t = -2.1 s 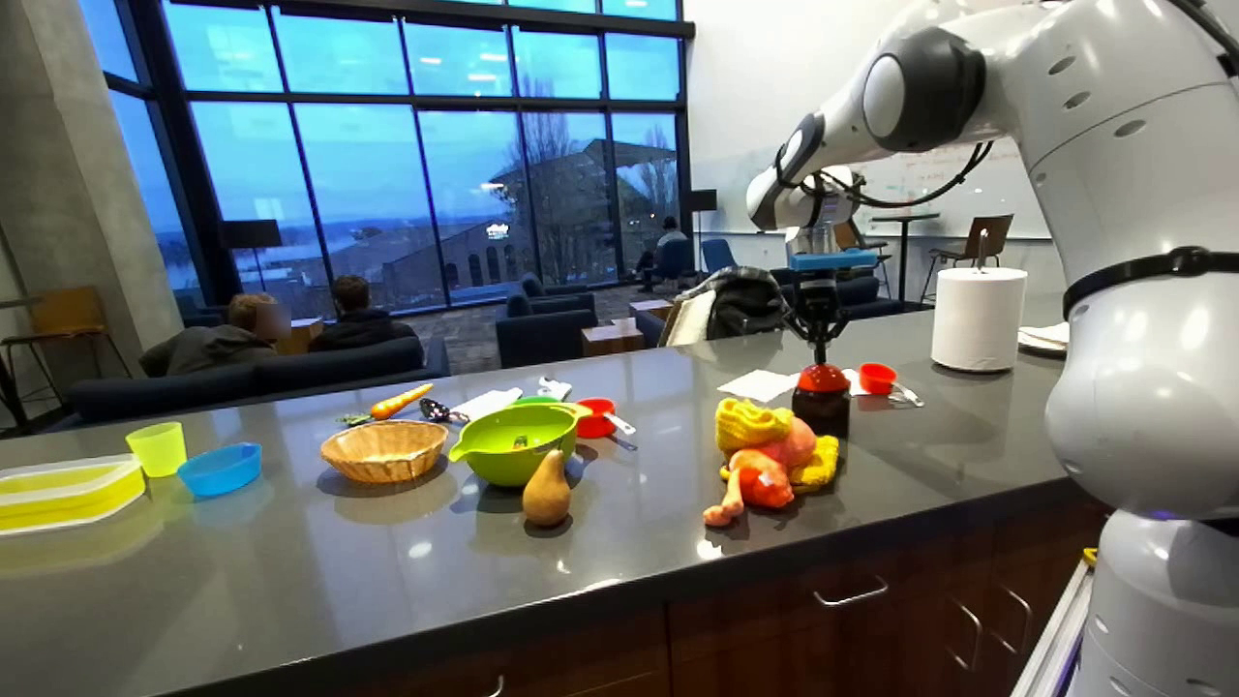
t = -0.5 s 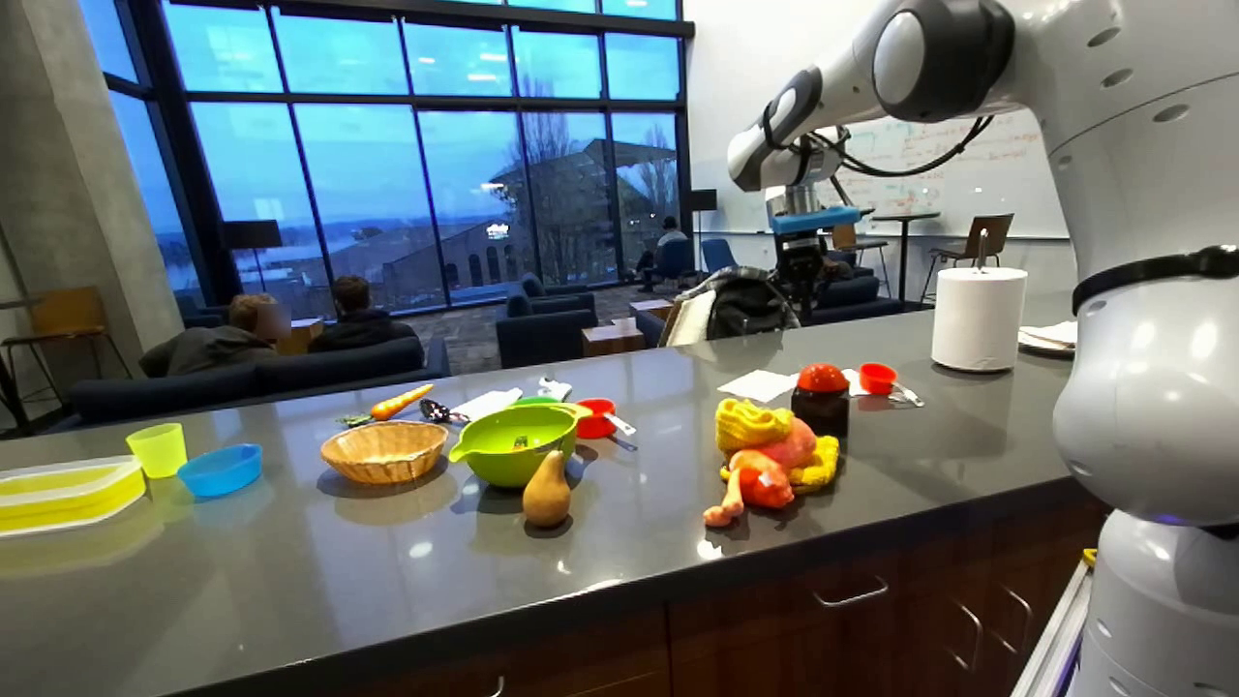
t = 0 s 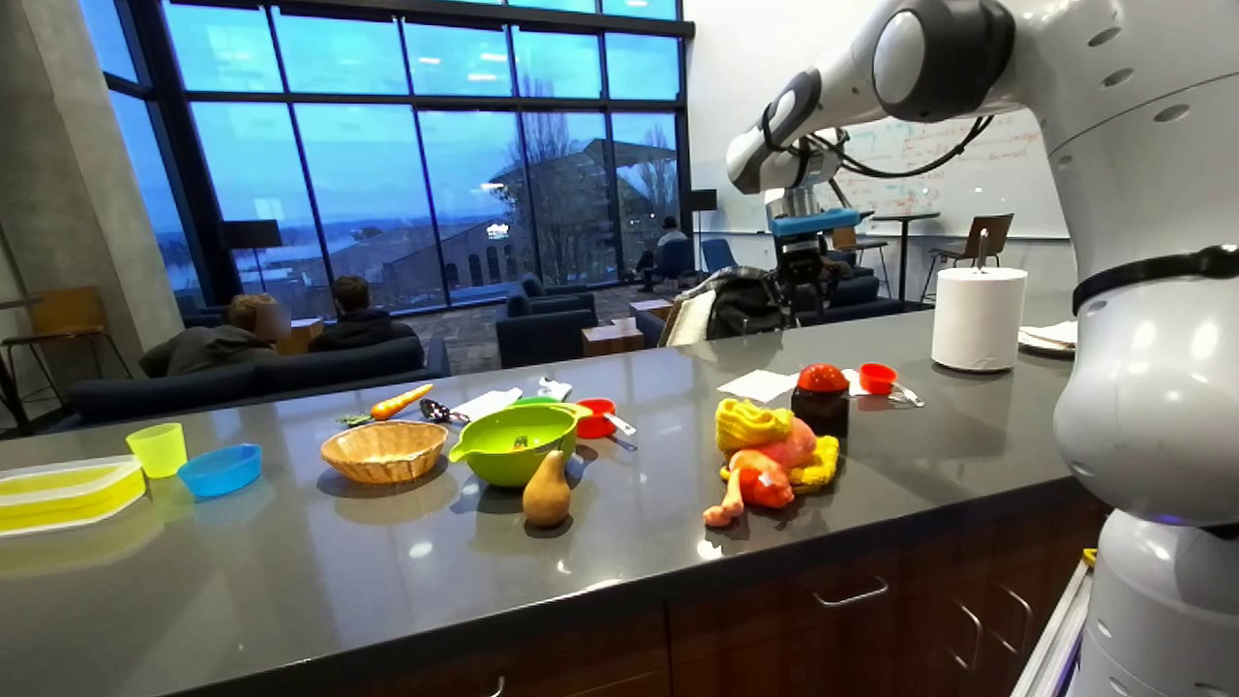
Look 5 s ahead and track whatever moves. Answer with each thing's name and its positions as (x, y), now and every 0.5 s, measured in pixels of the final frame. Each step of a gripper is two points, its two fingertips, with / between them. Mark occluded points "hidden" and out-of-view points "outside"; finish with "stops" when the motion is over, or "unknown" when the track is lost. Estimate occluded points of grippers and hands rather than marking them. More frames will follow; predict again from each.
gripper: (821, 323)/(796, 327) (819, 326)/(772, 334) (798, 331)/(751, 337) (776, 340)/(733, 344) (775, 341)/(733, 346) (757, 350)/(718, 354) (710, 353)/(673, 356) (672, 363)/(634, 361) (656, 394)/(619, 391) (652, 412)/(615, 409) (652, 424)/(615, 420)

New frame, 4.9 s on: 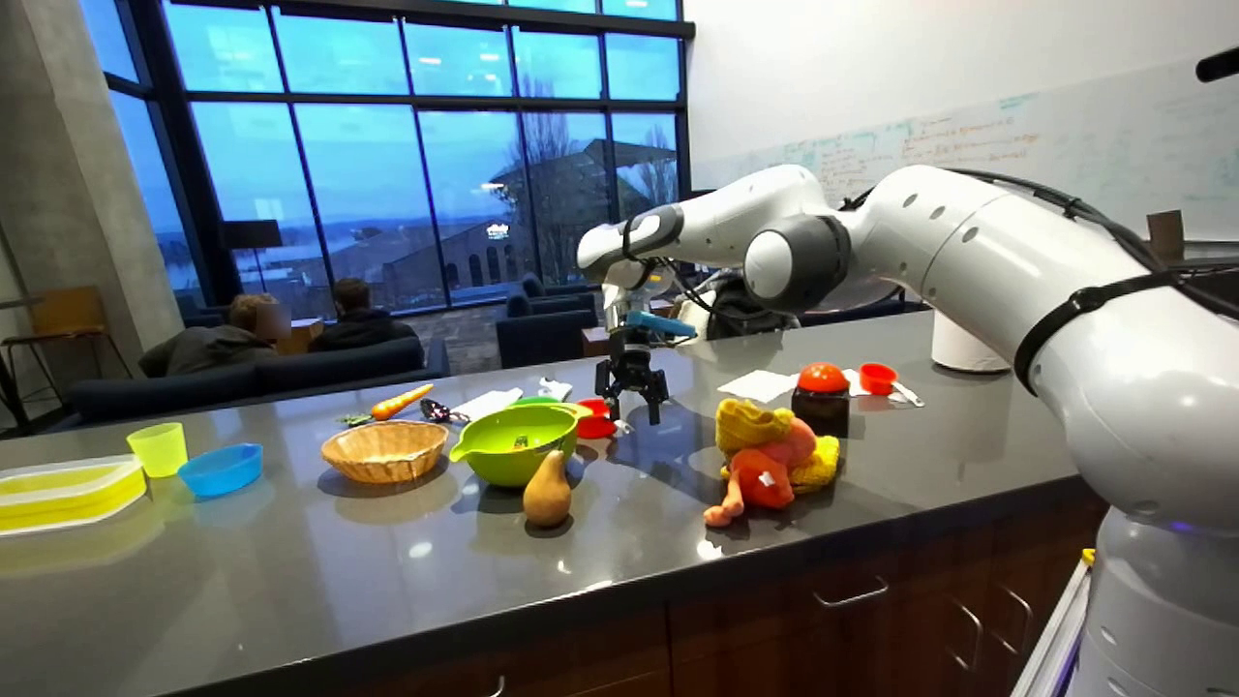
red measuring cup with metal handle: (598, 418) (598, 418) (598, 418) (598, 418) (598, 418) (598, 418) (598, 418) (600, 418) (610, 414) (620, 409) (629, 403)
gripper: (653, 423)/(616, 420) (642, 416)/(606, 411) (636, 417)/(600, 413) (635, 416)/(599, 413) (644, 426)/(609, 422) (648, 438)/(613, 433) (644, 445)/(626, 443) (638, 447)/(630, 446) (639, 446)/(631, 445) (655, 433)/(647, 432) (656, 407)/(647, 406)

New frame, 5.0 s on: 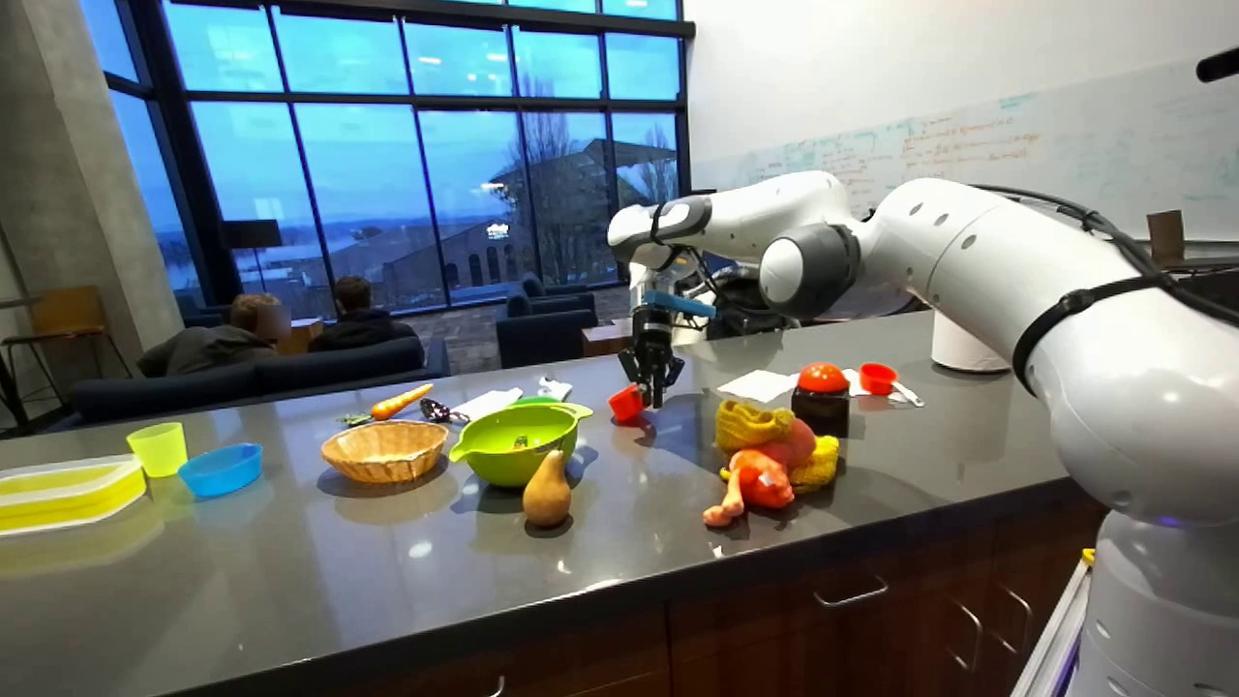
red measuring cup with metal handle: (629, 403) (624, 412) (628, 419) (637, 421) (634, 422) (636, 422) (639, 422) (645, 423) (652, 425) (652, 418) (642, 402)
gripper: (656, 407)/(647, 406) (641, 391)/(631, 389) (630, 386)/(621, 384) (638, 398)/(615, 395) (646, 405)/(604, 399) (644, 407)/(604, 403) (650, 413)/(612, 414) (653, 425)/(616, 426) (647, 425)/(625, 426) (633, 421)/(630, 421) (621, 406)/(619, 406)

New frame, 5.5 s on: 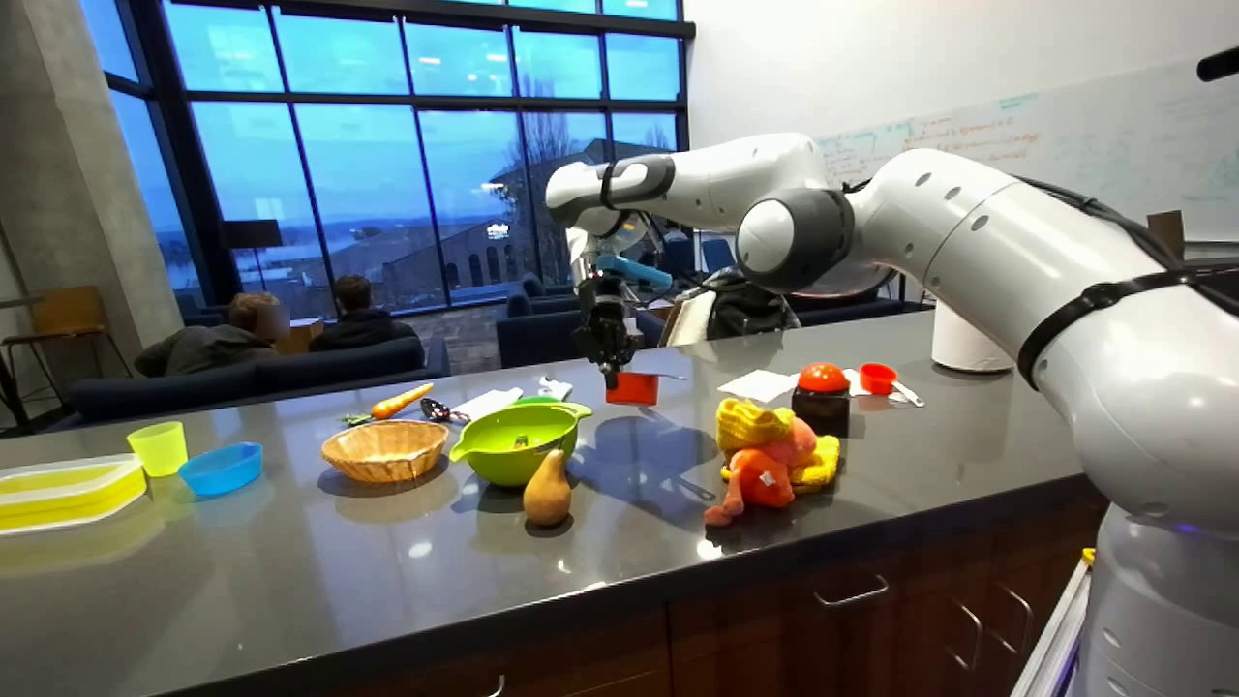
red measuring cup with metal handle: (633, 387) (610, 386) (586, 388) (554, 410) (546, 425) stops
gripper: (616, 387)/(613, 387) (603, 373)/(601, 372) (573, 377)/(572, 376) (534, 401)/(532, 400) (523, 411)/(520, 409) (542, 427)/(517, 417) (557, 428)/(511, 416) (569, 406)/(525, 404) (603, 381)/(561, 388) (627, 355)/(586, 361) (649, 339)/(606, 342)

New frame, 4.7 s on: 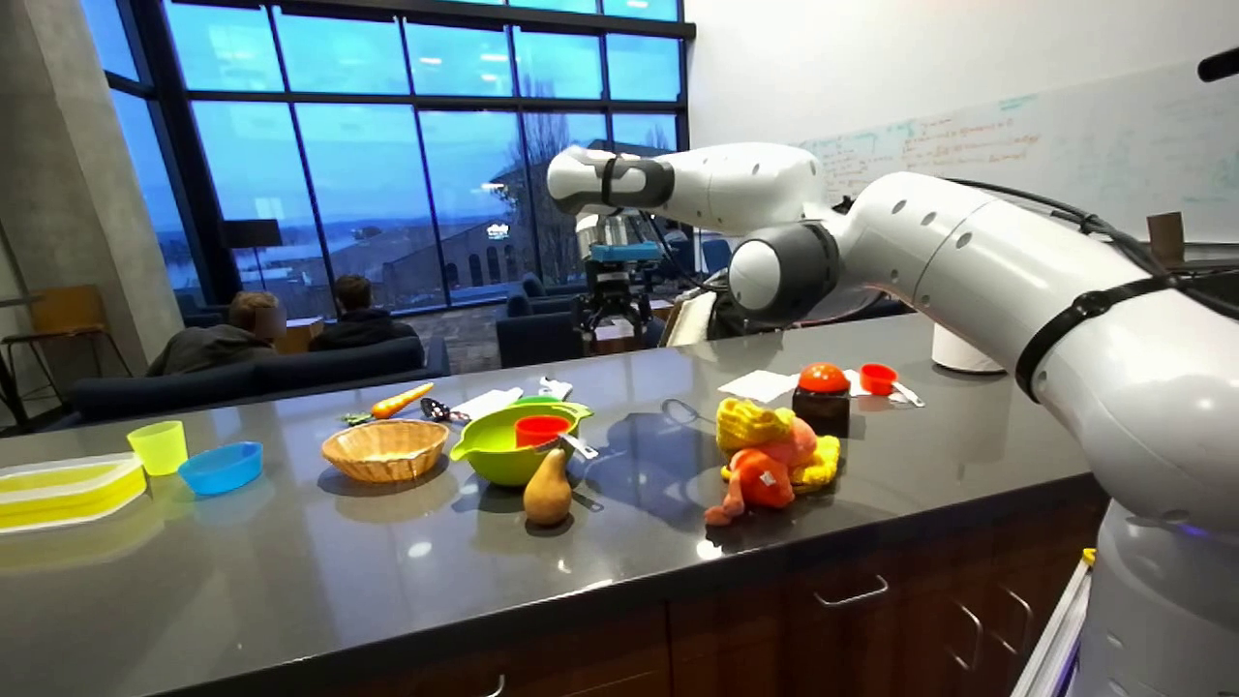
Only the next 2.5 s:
gripper: (639, 346)/(597, 352) (658, 333)/(613, 336) (676, 327)/(629, 330) (681, 328)/(635, 331) (674, 322)/(634, 320) (689, 312)/(656, 307)

